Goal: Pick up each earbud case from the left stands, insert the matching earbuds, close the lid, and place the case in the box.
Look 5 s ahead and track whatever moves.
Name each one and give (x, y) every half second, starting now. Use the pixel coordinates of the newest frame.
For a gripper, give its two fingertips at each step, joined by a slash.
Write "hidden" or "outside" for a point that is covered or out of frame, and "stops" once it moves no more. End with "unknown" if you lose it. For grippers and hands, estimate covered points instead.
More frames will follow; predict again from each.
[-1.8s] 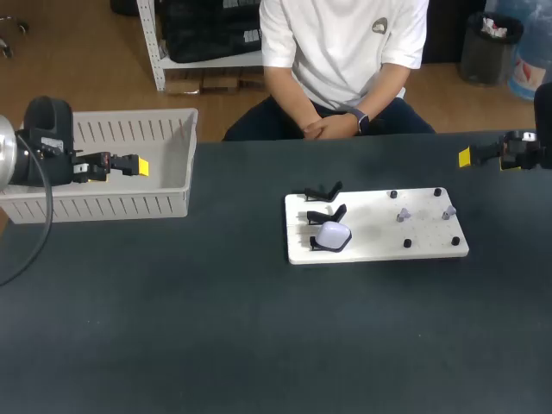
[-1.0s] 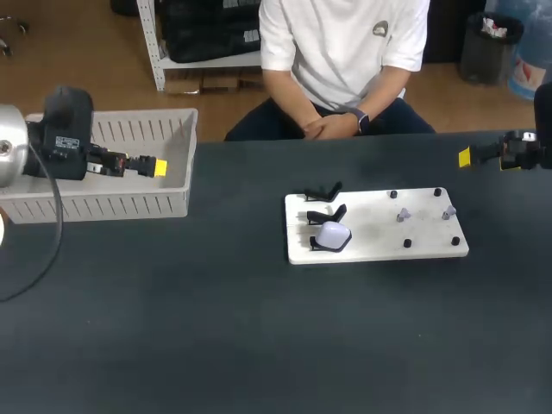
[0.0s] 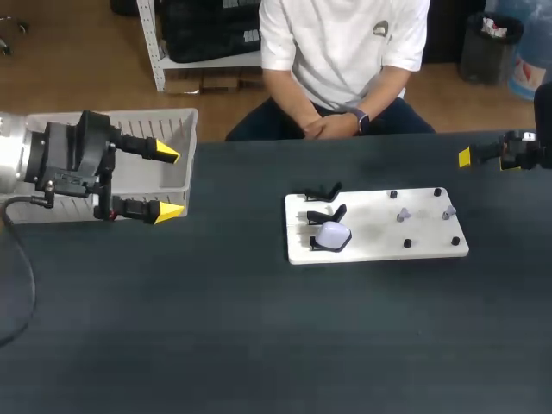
robot's left gripper: (176, 158)/(180, 206) (180, 155)/(179, 204) (194, 174)/(193, 221) (242, 188)/(243, 231) (285, 203)/(289, 244) (306, 214)/(313, 251) (316, 221)/(322, 251) (327, 225)/(332, 251) (335, 229)/(339, 250) (335, 233)/(338, 249) (336, 237)/(337, 246)

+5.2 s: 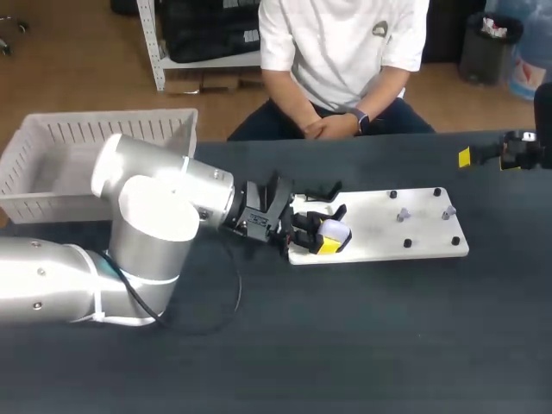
lavender earbud case: (333, 233) (339, 205) (345, 178) (367, 165) (378, 163) (377, 161) (373, 160) (361, 152) stops
robot's left gripper: (336, 236)/(337, 245) (332, 207)/(333, 217) (343, 180)/(345, 191) (373, 167)/(375, 177) (383, 166)/(385, 176) (386, 169)/(387, 180) (378, 166)/(380, 176) (366, 157)/(368, 168) stops
robot's right gripper: (464, 162)/(502, 165) (464, 162)/(502, 165) (435, 168)/(472, 166) (402, 181)/(438, 176) (395, 182)/(431, 176) (398, 176)/(434, 170) (409, 166)/(446, 157) (439, 175)/(479, 163) (453, 180)/(496, 164) (451, 181)/(496, 163) (453, 205)/(499, 182)

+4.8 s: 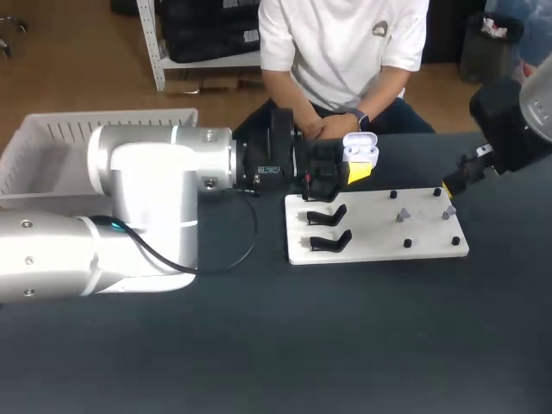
lavender earbud: (450, 211) (450, 211) (450, 211) (450, 211) hidden hidden hidden hidden hidden (467, 176) (459, 167)
robot's right gripper: (452, 192)/(498, 171) (442, 220)/(487, 197) (439, 226)/(475, 208) (446, 220)/(466, 210) (446, 217)/(465, 208) (446, 217)/(462, 210) (449, 218)/(459, 213) (451, 212)/(459, 208) (457, 189)/(465, 185) (461, 176)/(471, 172) (458, 168)/(469, 166)

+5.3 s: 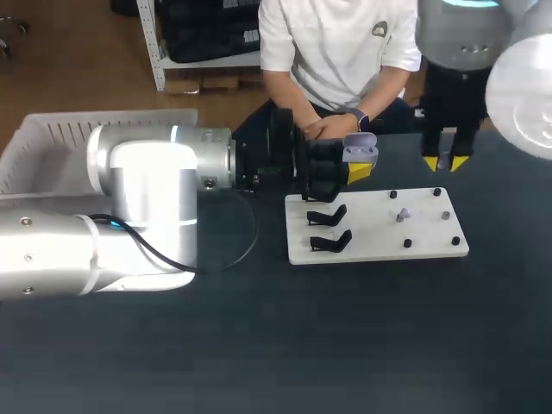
lavender earbud: (443, 162) (439, 161) (415, 149) (387, 134) (375, 137) (367, 144) (366, 146) (368, 147) (368, 150) stops
robot's right gripper: (440, 166)/(452, 166) (435, 165)/(447, 168) (411, 147)/(422, 150) (382, 135)/(393, 137) (371, 142)/(381, 144) (367, 145)/(378, 147) (366, 146)/(376, 148) (368, 147)/(379, 149) (369, 150)/(379, 152) (368, 154)/(378, 156) (361, 151)/(385, 156)

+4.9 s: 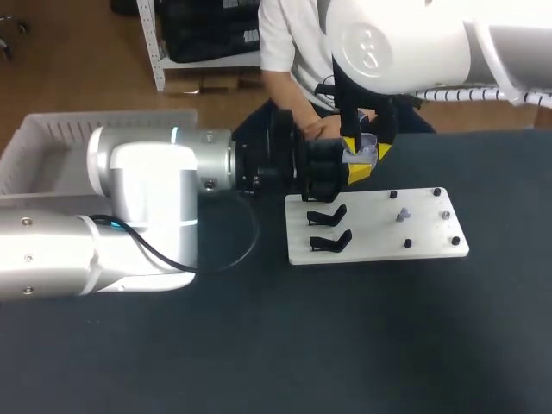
robot's right gripper: (364, 152)/(381, 155) (348, 141)/(386, 147) (345, 164)/(412, 165) (354, 166)/(421, 172) (371, 197)/(435, 191) (394, 219)/(453, 218) (398, 221)/(455, 223) (396, 214)/(450, 228) (394, 209)/(443, 225) (395, 215)/(422, 225) (397, 216)/(416, 223)

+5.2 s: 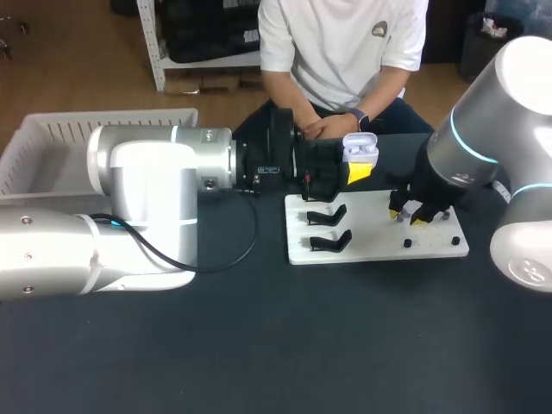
lavender earbud: (405, 214) (404, 214) (404, 215) (412, 212) (423, 215) (417, 194) (398, 164) (380, 142) (370, 137) (363, 139) (359, 140)
robot's right gripper: (397, 216)/(413, 222) (399, 217)/(412, 221) (401, 217)/(409, 220) (406, 212)/(414, 214) (420, 218)/(429, 220) (412, 200)/(421, 199) (394, 164)/(403, 161) (369, 135)/(378, 131) (367, 134)/(375, 130) (356, 140)/(363, 135) (353, 143)/(360, 139)

